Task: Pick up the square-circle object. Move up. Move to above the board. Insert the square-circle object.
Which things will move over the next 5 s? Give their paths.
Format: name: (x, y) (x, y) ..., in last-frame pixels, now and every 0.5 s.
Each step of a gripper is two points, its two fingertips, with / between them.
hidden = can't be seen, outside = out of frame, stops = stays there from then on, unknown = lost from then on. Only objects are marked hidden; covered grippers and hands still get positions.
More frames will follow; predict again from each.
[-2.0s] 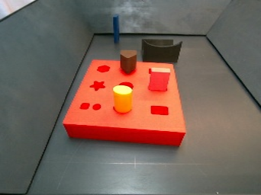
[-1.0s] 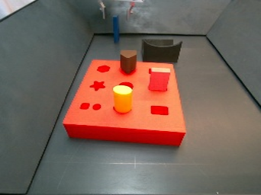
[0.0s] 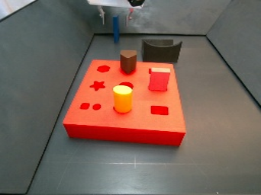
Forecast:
blue two-pronged square-circle peg: (116, 29) (115, 28) (116, 27) (116, 19) (116, 9) (116, 0) hidden hidden hidden hidden hidden
gripper: (127, 26)/(107, 25) (122, 25)/(113, 24) (121, 23)/(112, 23) (122, 17)/(113, 17) (122, 2)/(112, 2) outside outside outside outside outside outside

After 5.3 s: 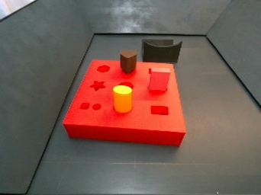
blue two-pronged square-circle peg: hidden (119, 0) (115, 0) (112, 11) (109, 22) (106, 31) (102, 44) (90, 56) (87, 71) (86, 77) (85, 85)
gripper: outside outside outside outside (118, 17)/(105, 12) (113, 33)/(107, 25) (104, 44)/(105, 36) (90, 58)/(95, 49) (88, 77)/(92, 65) (86, 82)/(91, 70) (85, 90)/(90, 78)

